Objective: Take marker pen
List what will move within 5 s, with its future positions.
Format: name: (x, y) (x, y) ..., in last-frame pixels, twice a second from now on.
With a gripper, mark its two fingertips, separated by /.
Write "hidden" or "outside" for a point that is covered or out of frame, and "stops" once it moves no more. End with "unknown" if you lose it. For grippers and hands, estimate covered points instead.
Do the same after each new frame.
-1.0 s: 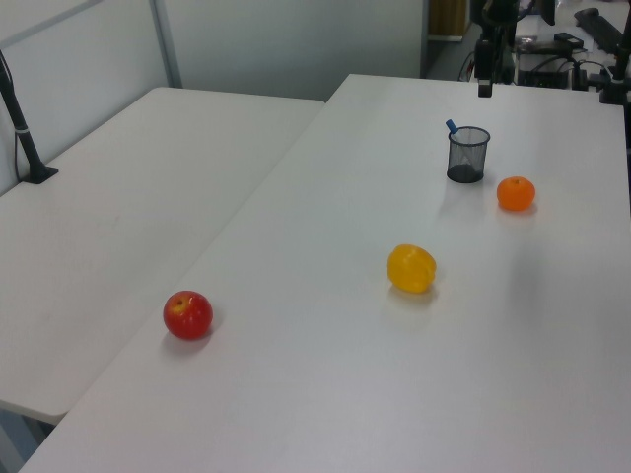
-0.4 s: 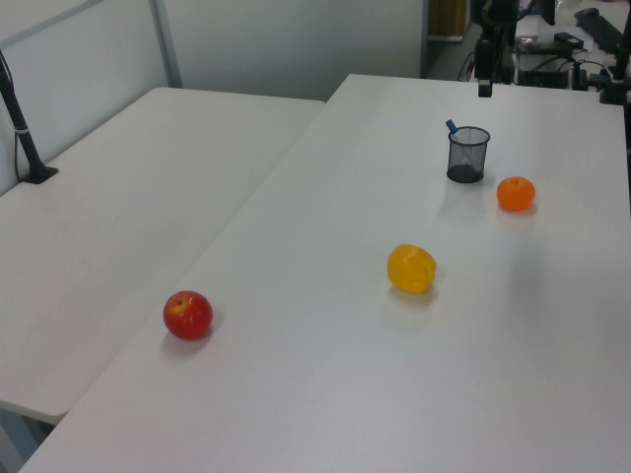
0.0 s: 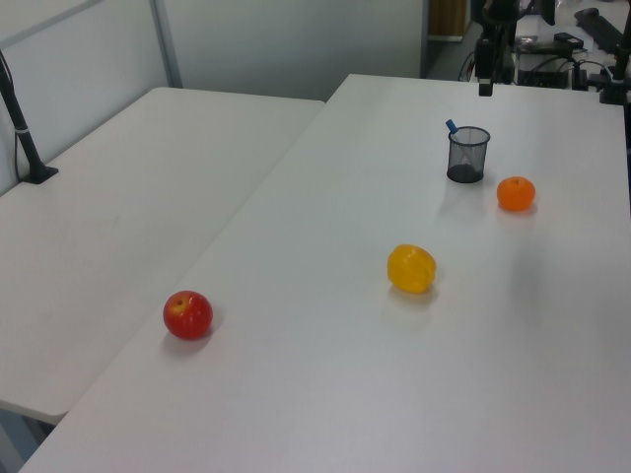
blue and white marker pen: (461, 148) (461, 148) (461, 148) (461, 148) (461, 148) (461, 147) (459, 145) (458, 103) (451, 107) (450, 138) (453, 182)
gripper: (495, 72)/(485, 95) (507, 61)/(500, 82) (488, 74)/(479, 94) (467, 97)/(456, 117) (456, 121)/(448, 135) (452, 127)/(449, 131) (449, 124)/(447, 128) (447, 82)/(445, 86) (442, 67)/(439, 70) (434, 113)/(432, 117) (437, 164)/(435, 169)

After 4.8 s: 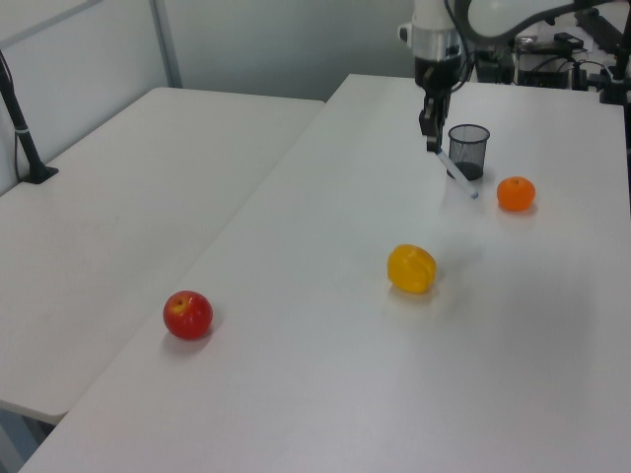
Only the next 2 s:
blue and white marker pen: (454, 169) (452, 199) (448, 223) (441, 238) (438, 246)
gripper: (435, 145)/(432, 150) (438, 182)/(436, 187) (430, 197)/(428, 202) (431, 188)/(424, 203) (427, 146)/(415, 168)

